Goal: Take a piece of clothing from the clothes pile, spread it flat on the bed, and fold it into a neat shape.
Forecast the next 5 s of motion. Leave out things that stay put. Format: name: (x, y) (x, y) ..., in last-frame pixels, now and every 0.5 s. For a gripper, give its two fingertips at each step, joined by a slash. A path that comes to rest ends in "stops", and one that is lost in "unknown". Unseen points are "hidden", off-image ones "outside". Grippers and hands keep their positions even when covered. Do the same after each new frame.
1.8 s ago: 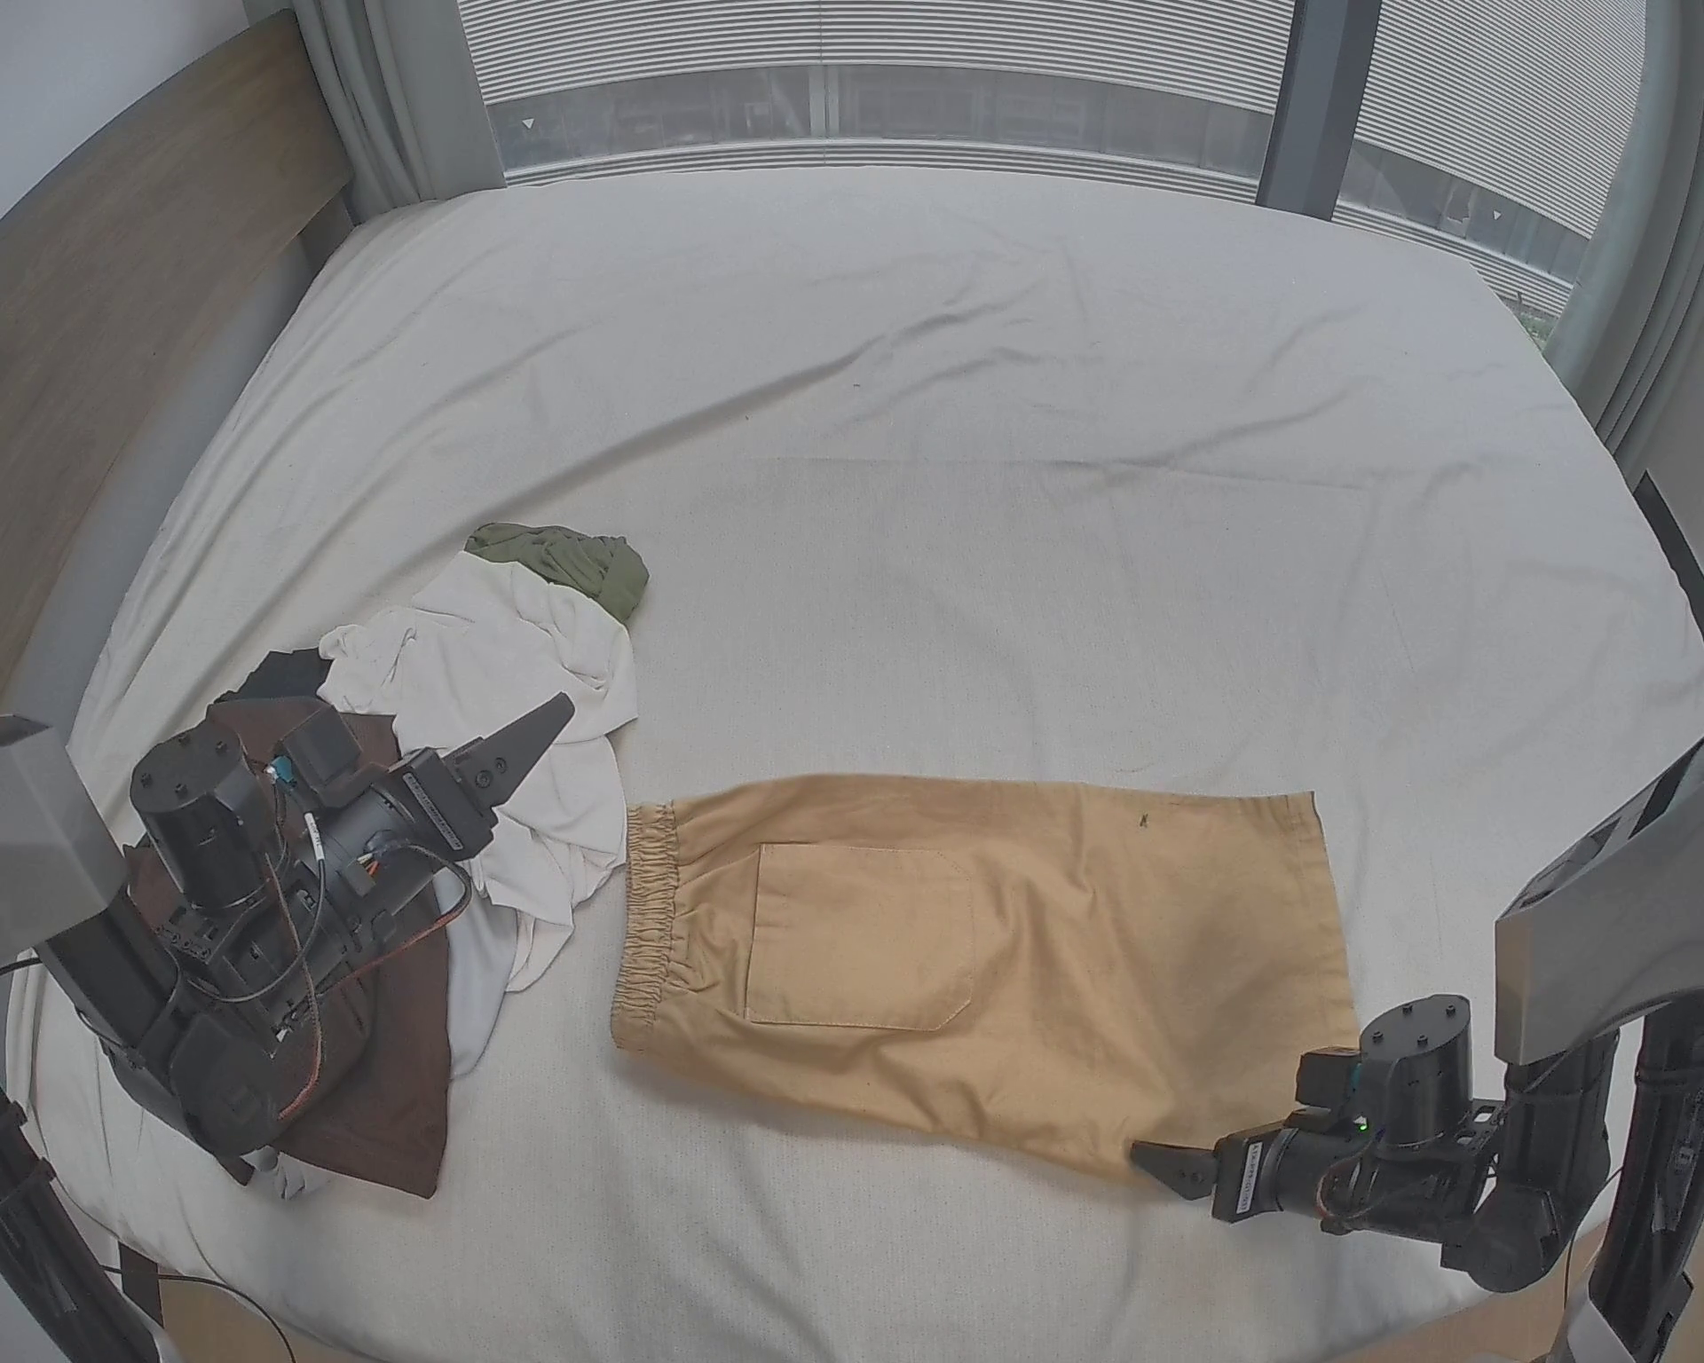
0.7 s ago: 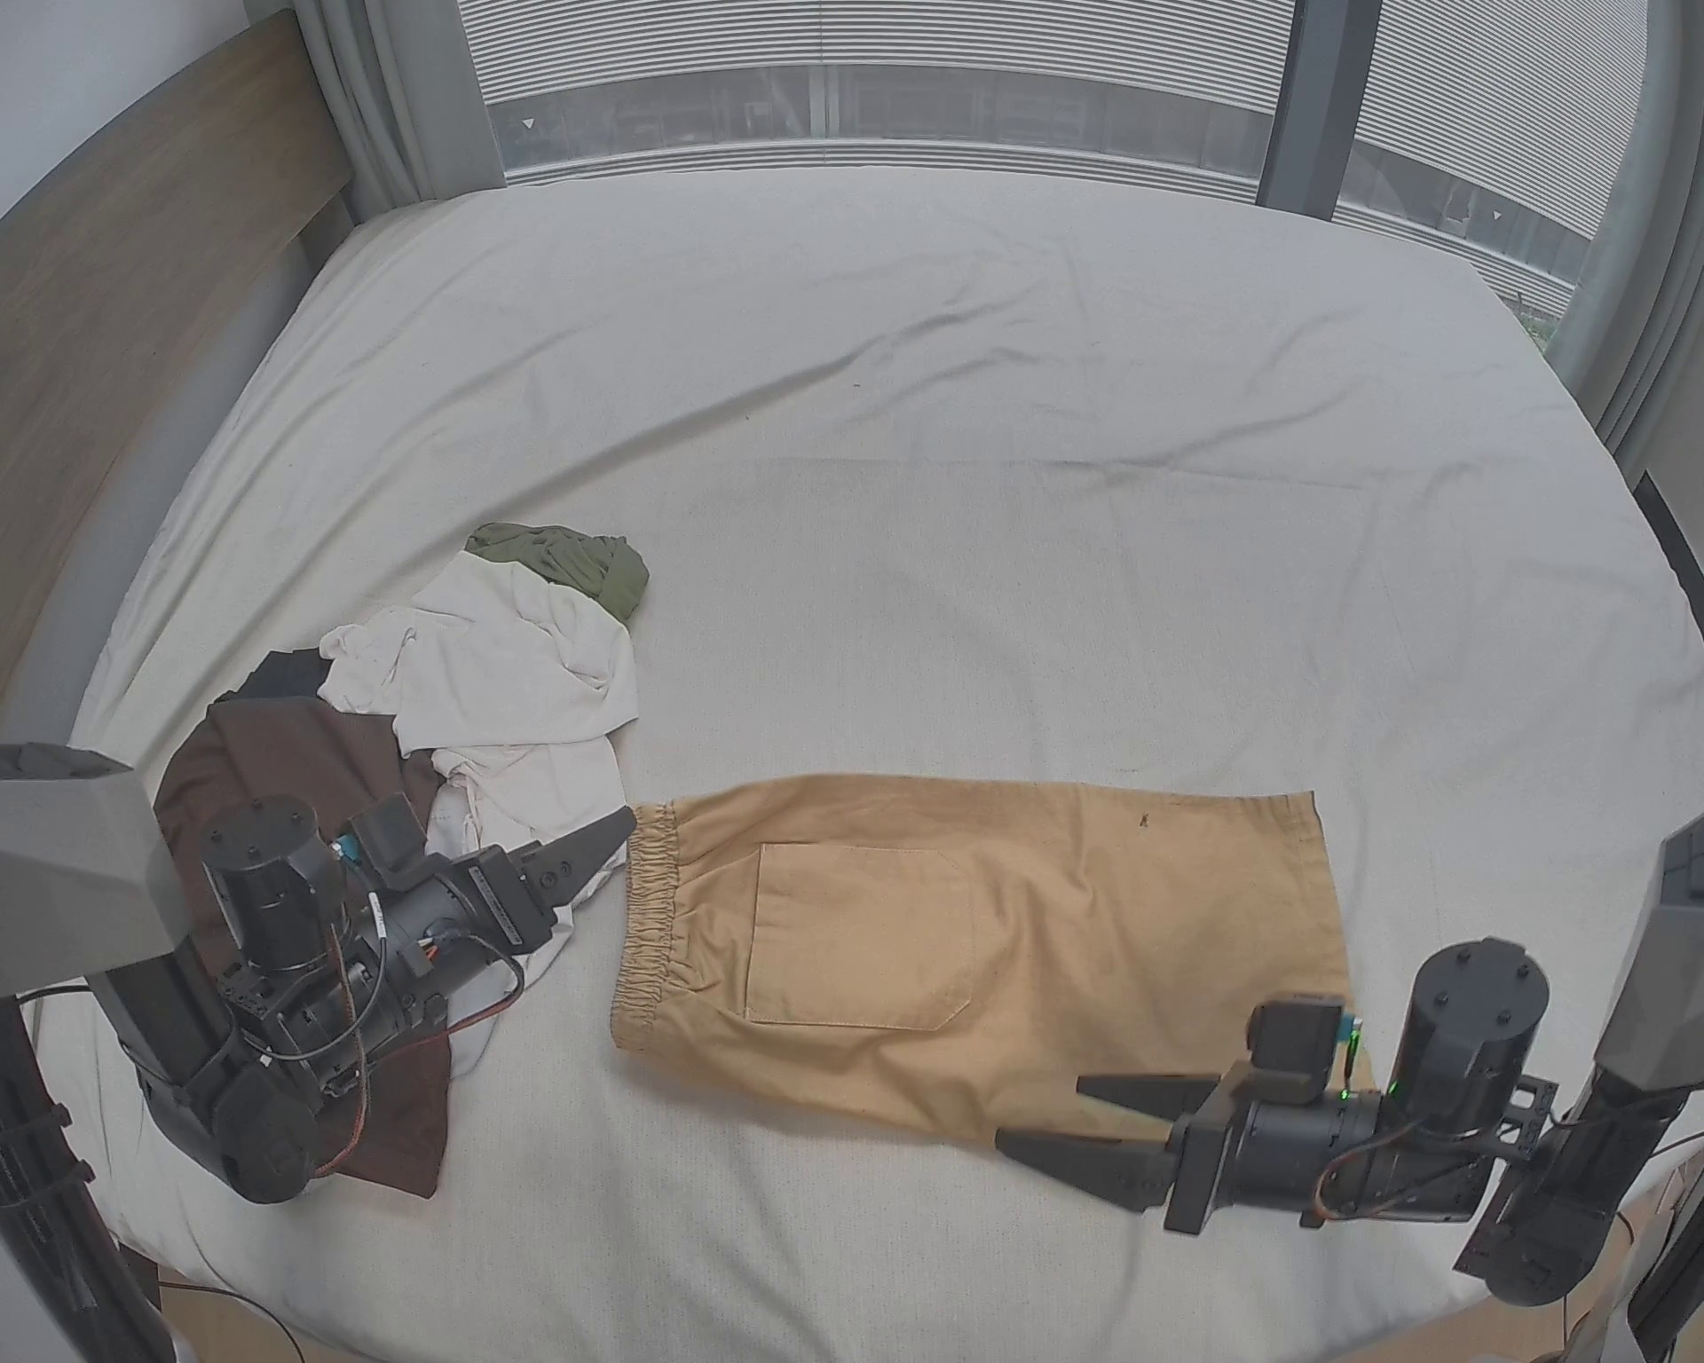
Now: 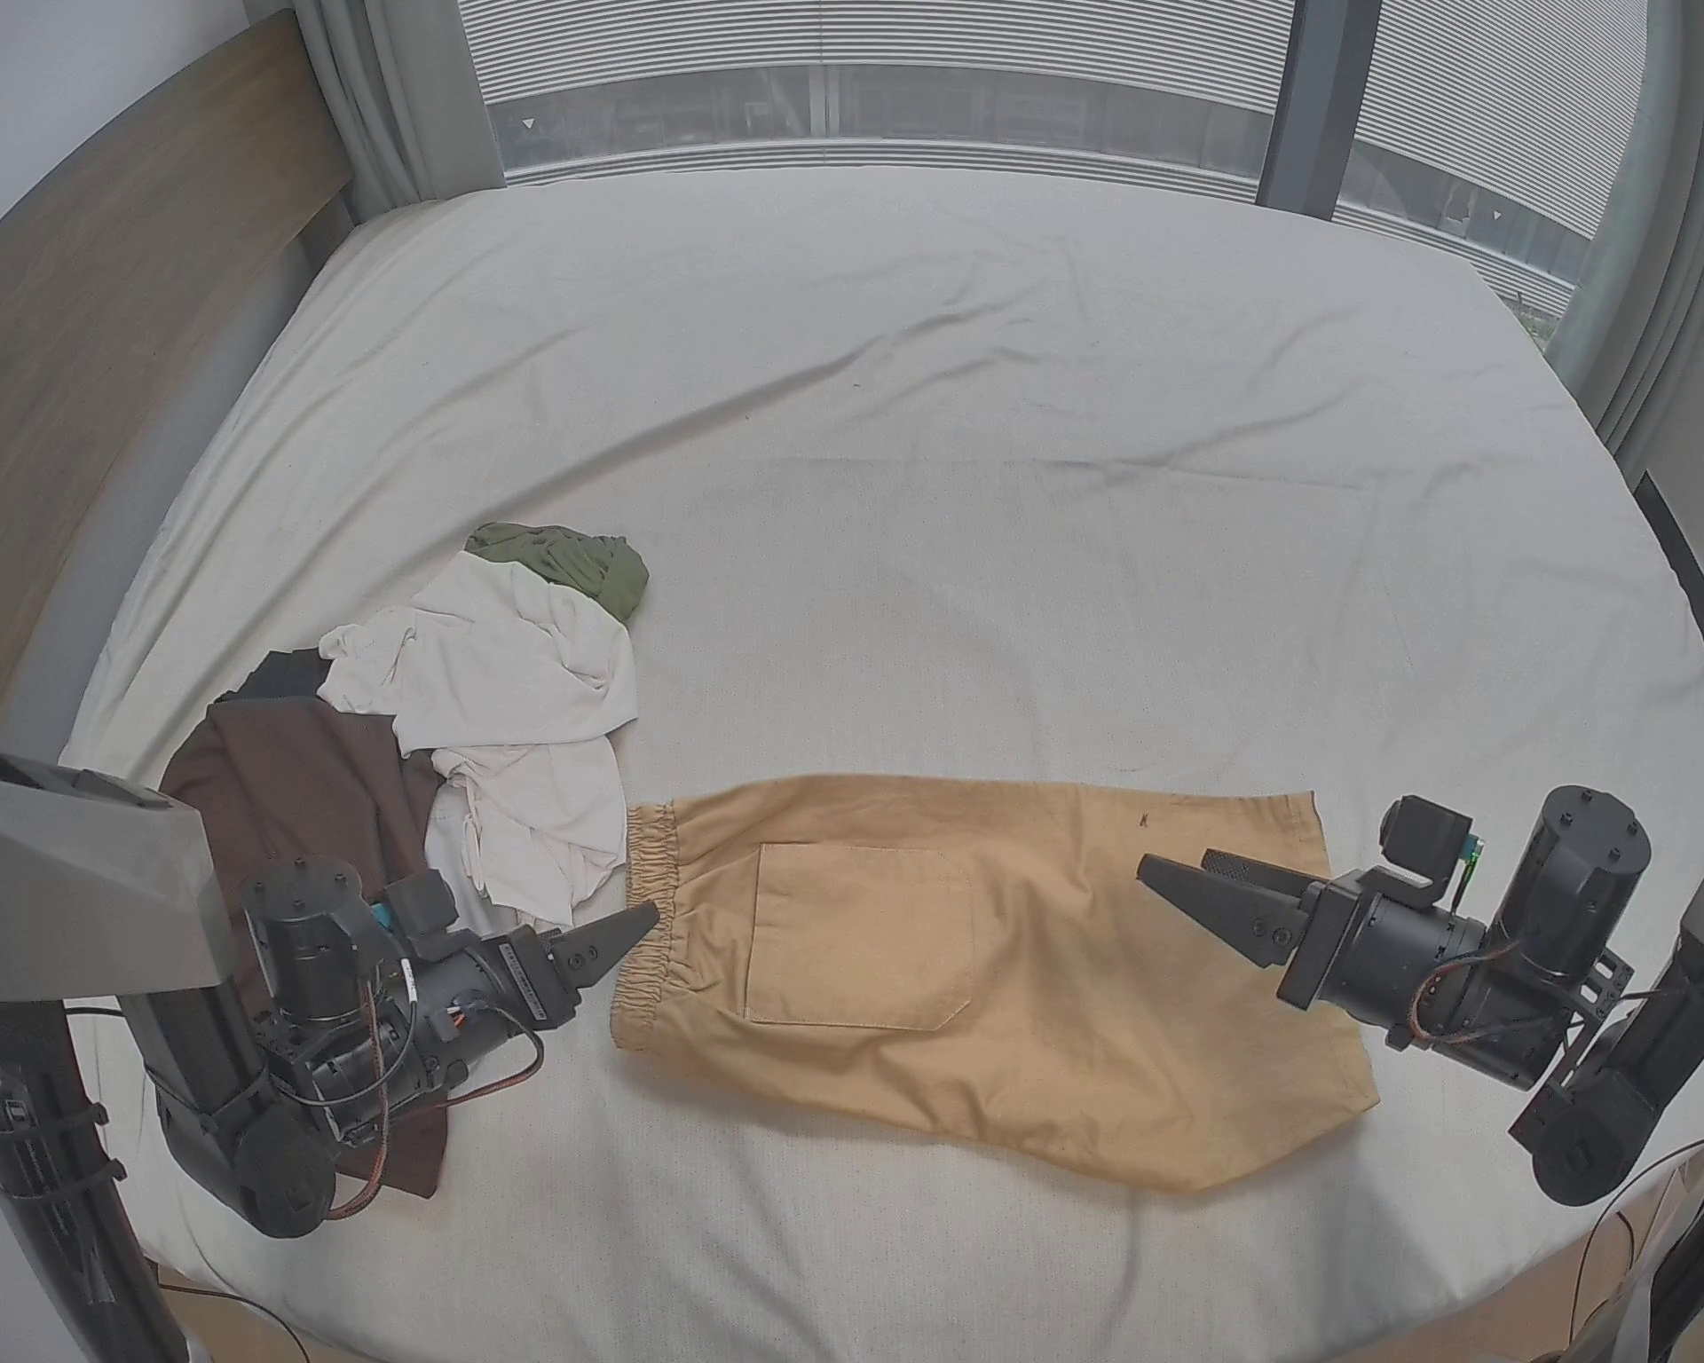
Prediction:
tan shorts: (1012, 969) (1012, 969) (1012, 969) (1012, 969) (1011, 968) (1010, 967) (970, 972) (873, 987) (831, 997) (872, 1000) (913, 1003)
robot's left gripper: (560, 935)/(651, 913) (563, 974)/(654, 953) (586, 1001)/(678, 982) (640, 1028)/(727, 993) (673, 978)/(751, 927) (675, 955)/(742, 907) (654, 939)/(666, 930) (522, 922)/(534, 913) (460, 914)/(471, 907) (656, 906)/(670, 902) (771, 909)/(787, 906)
robot's right gripper: (1152, 856)/(1214, 849) (1156, 853)/(1218, 848) (1151, 859)/(1214, 853) (1157, 847)/(1219, 842) (1159, 845)/(1220, 838) (1166, 833)/(1226, 827) (1166, 841)/(1225, 833) (1155, 856)/(1216, 847) (1139, 874)/(1203, 863) (1135, 874)/(1200, 863) (1162, 816)/(1222, 813)

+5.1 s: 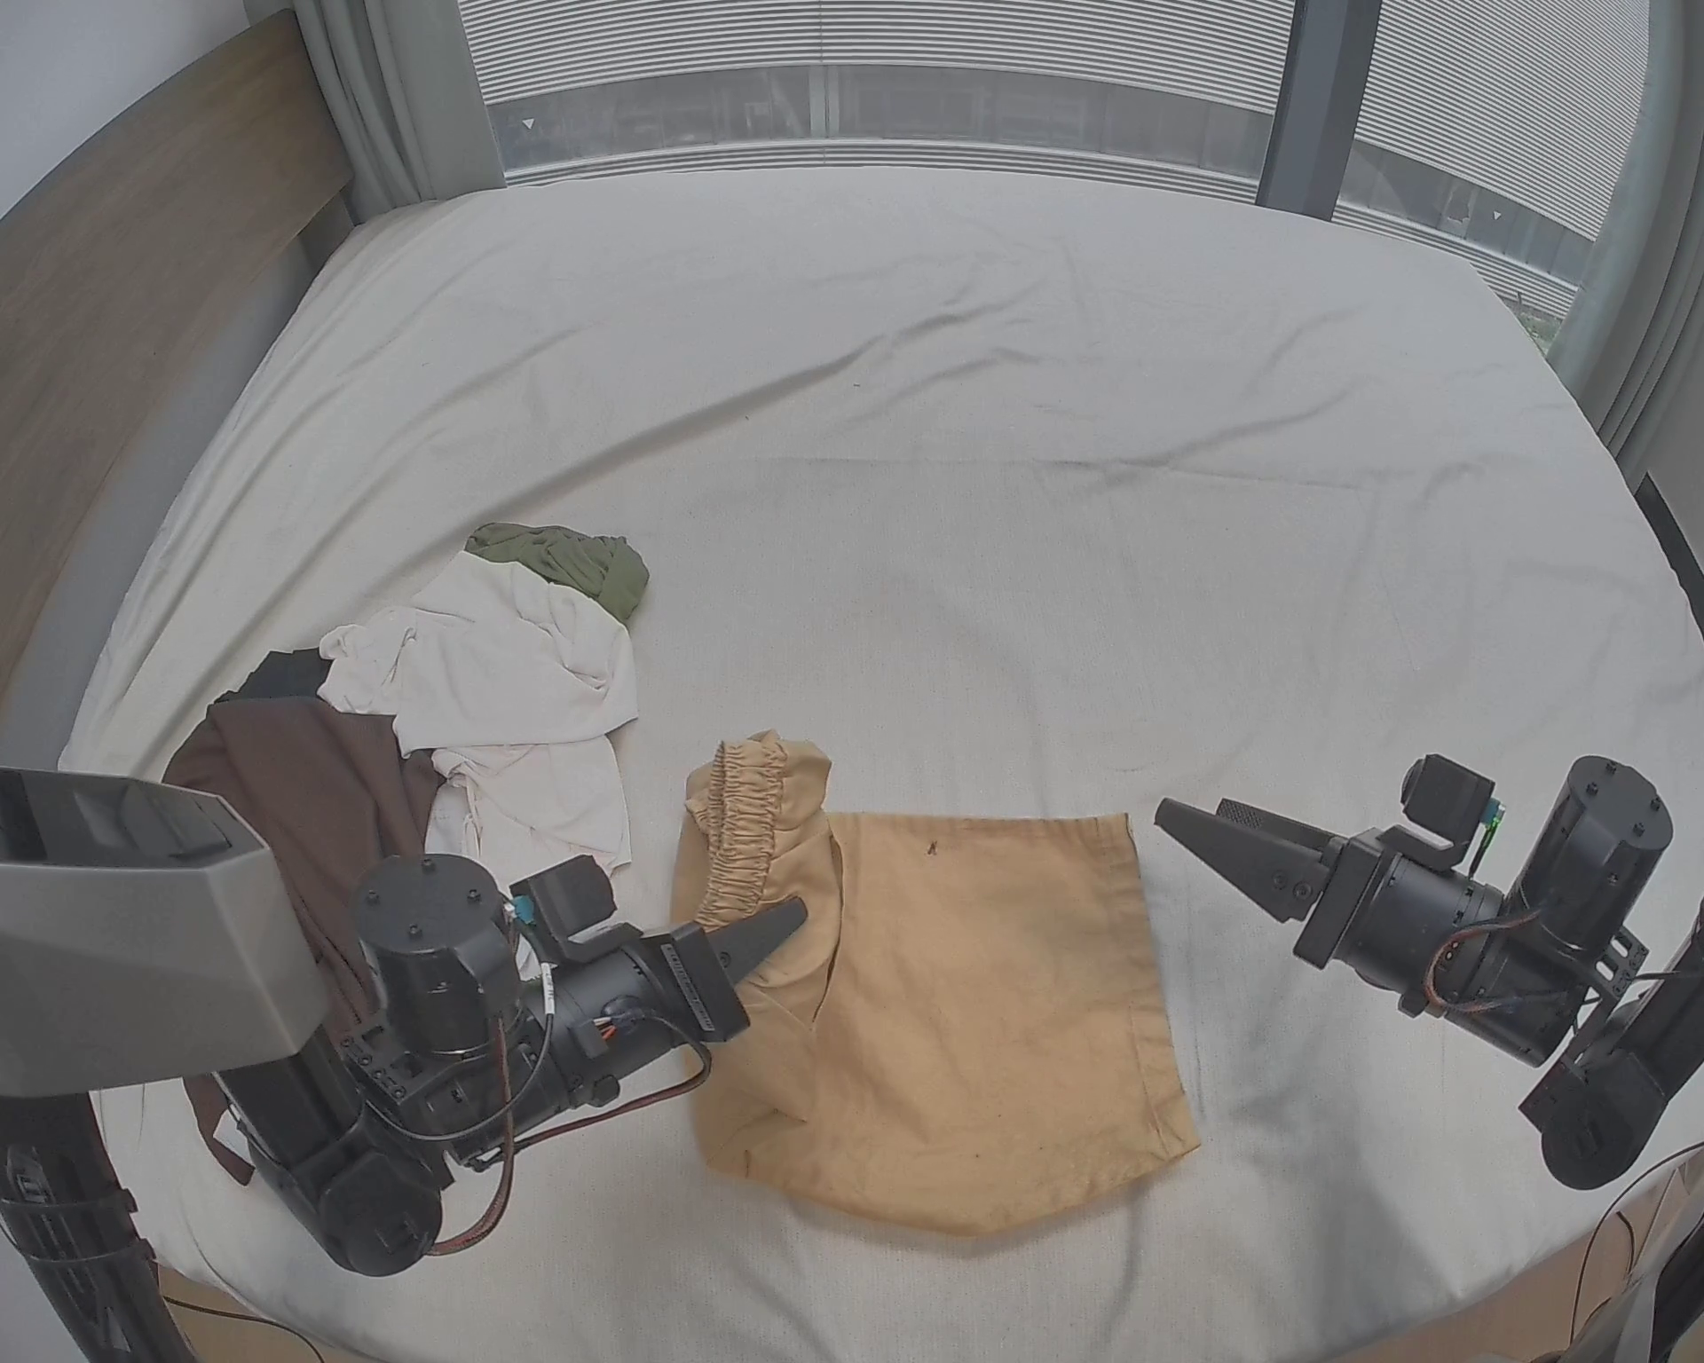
tan shorts: (921, 1004) (950, 1001) (967, 998) (969, 1006) stops
robot's left gripper: (790, 910)/(806, 908) (884, 915)/(900, 912) (958, 902)/(976, 898) (972, 930)/(1001, 925) (892, 942)/(1017, 929) (715, 864)/(840, 870) (625, 846)/(745, 864) (598, 898)/(712, 952) (592, 922)/(704, 979) stops
robot's right gripper: (1172, 797)/(1231, 796) (1201, 744)/(1255, 750) (1208, 733)/(1261, 741) (1210, 731)/(1263, 739) (1208, 741)/(1261, 748) (1192, 775)/(1248, 778) (1165, 845)/(1231, 838) (1150, 968)/(1229, 949) (1137, 1057)/(1219, 1037) (1117, 1105)/(1200, 1087) (1073, 1088)/(1153, 1089)

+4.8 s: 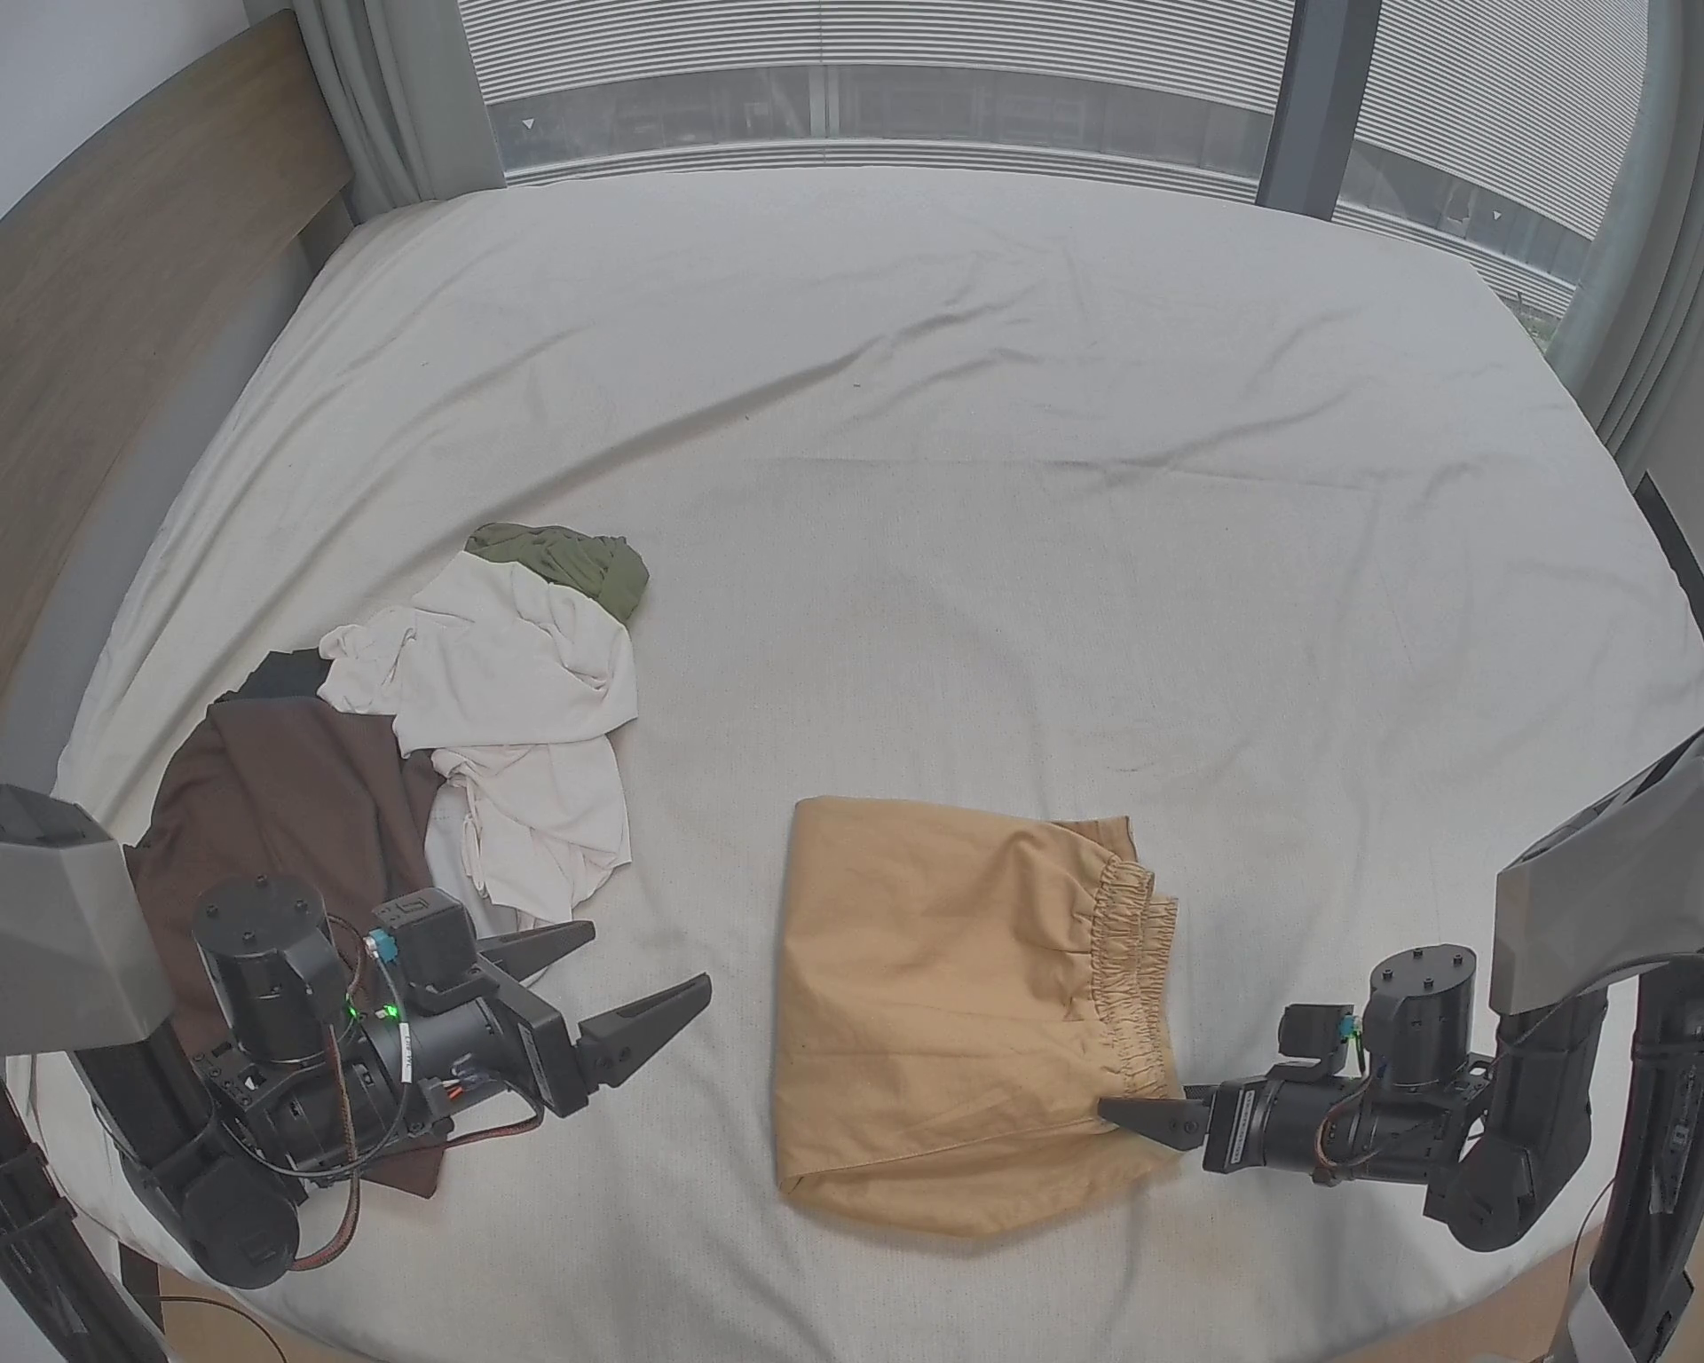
tan shorts: (972, 1017) (969, 1017) (965, 1015) (962, 1005) (953, 976) (938, 915) (925, 827) (932, 689) (922, 603) (910, 583) (918, 652)
robot's right gripper: (1102, 1099)/(1184, 1090) (1044, 1088)/(1123, 1090) (1074, 1084)/(1084, 1085) (1052, 1053)/(1063, 1053) (1035, 978)/(1044, 976) (1001, 880)/(1010, 880) (1008, 690)/(1017, 696) (1015, 563)/(1023, 571) (997, 509)/(1006, 518) (981, 476)/(990, 484) (979, 611)/(988, 617)

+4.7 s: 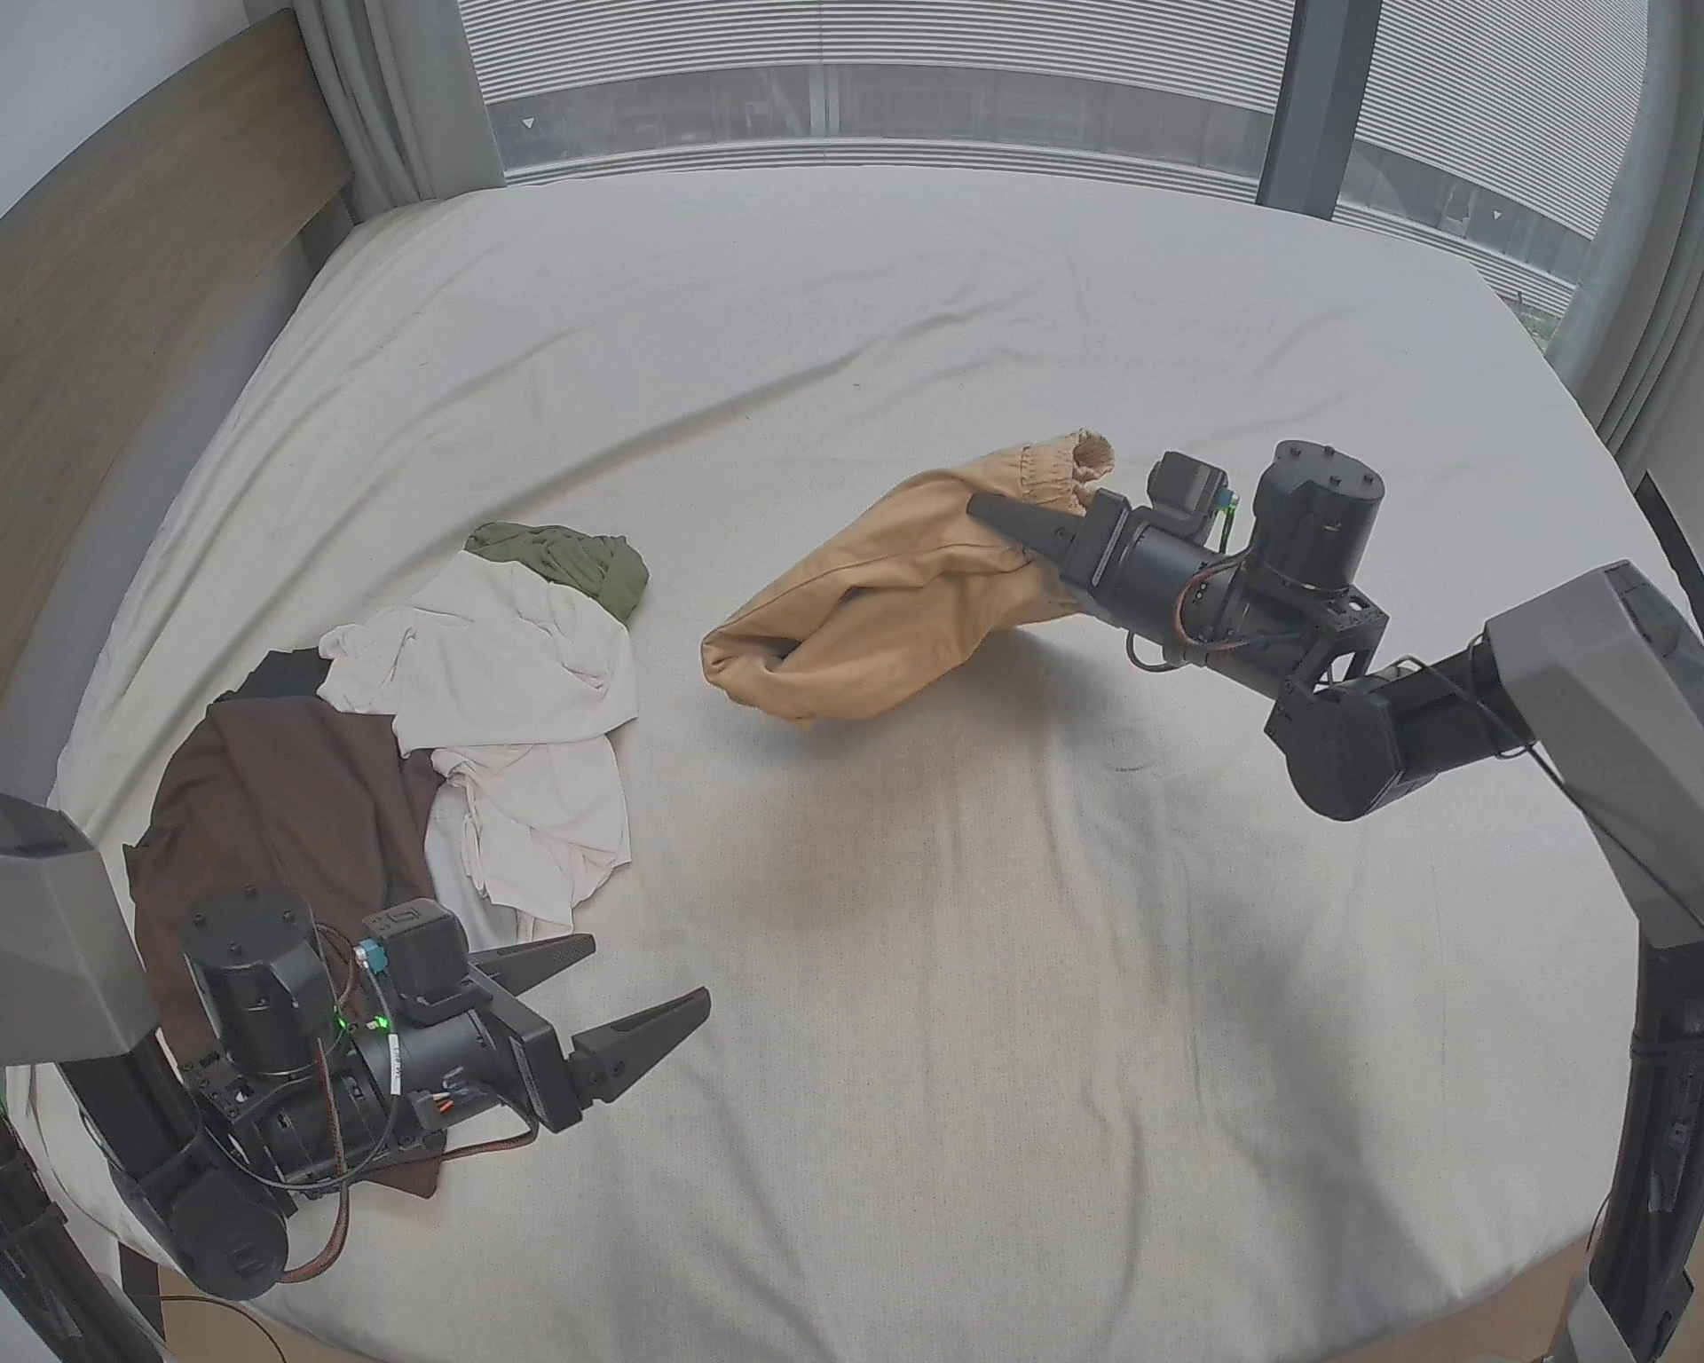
tan shorts: (908, 583) (924, 697) (950, 721) (952, 728) (953, 734) (953, 737) stops
robot's left gripper: (591, 942)/(701, 1000) (593, 950)/(702, 1009) (598, 954)/(707, 1011) (599, 951)/(708, 1009) (598, 946)/(707, 1004) (594, 942)/(703, 999) (593, 943)/(702, 1000) (580, 913)/(686, 960) (483, 905)/(571, 957) (354, 1014)/(418, 1096) (226, 1149)/(270, 1277)
robot's right gripper: (974, 512)/(983, 519) (1003, 672)/(1012, 676) (1042, 746)/(1051, 749) (1020, 779)/(1075, 793) (1147, 715)/(1198, 736) (1065, 685)/(1119, 701) (1010, 775)/(1074, 782) (1047, 738)/(1110, 746) (1302, 703)/(1338, 706) (1604, 851)/(1605, 810) (1662, 1139)/(1679, 1035)

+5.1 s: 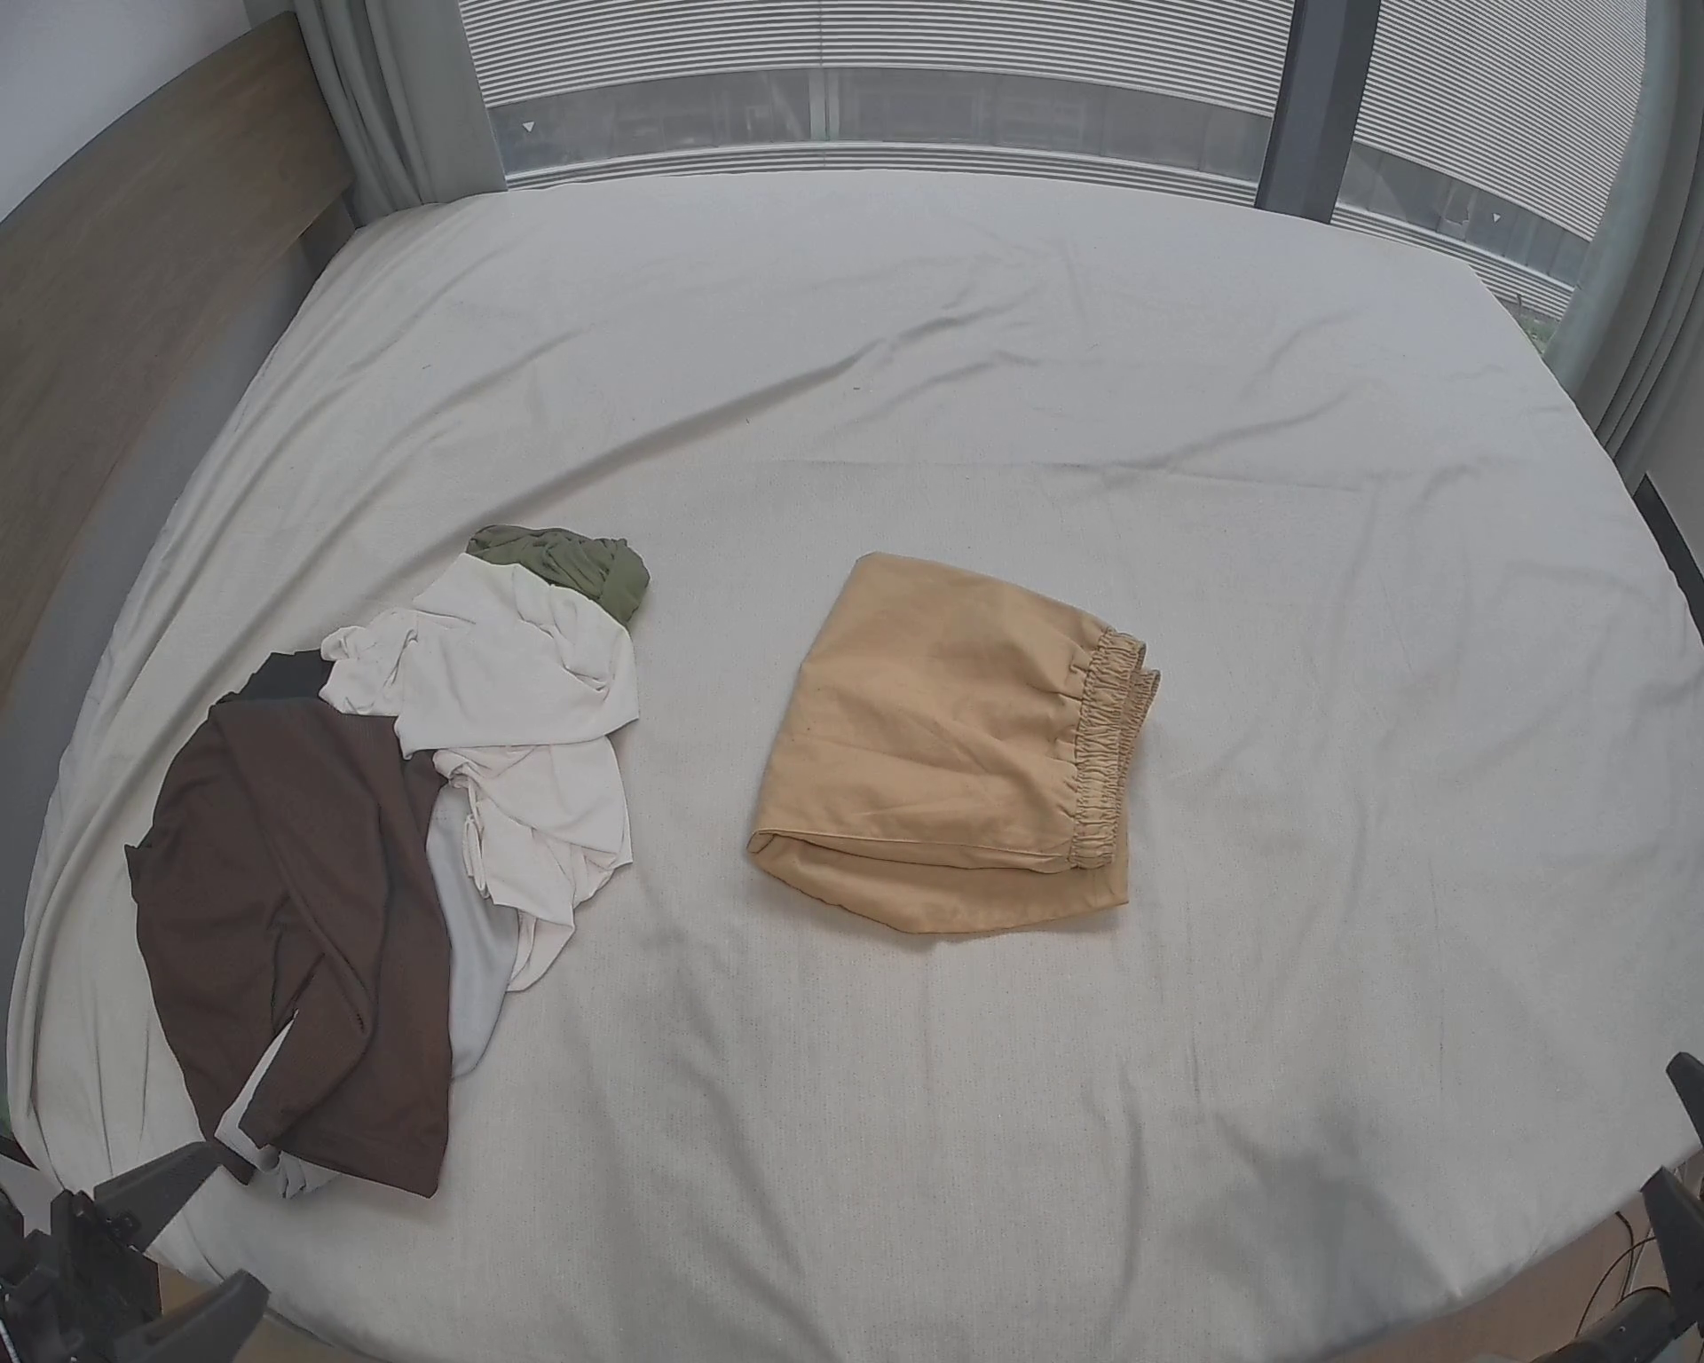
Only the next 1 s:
robot's left gripper: (201, 1148)/(243, 1279) (106, 1113)/(172, 1251) (87, 1132)/(209, 1222)
robot's right gripper: (1661, 1167)/(1683, 1055) (1613, 1155)/(1681, 1068) (1614, 1130)/(1699, 1074)

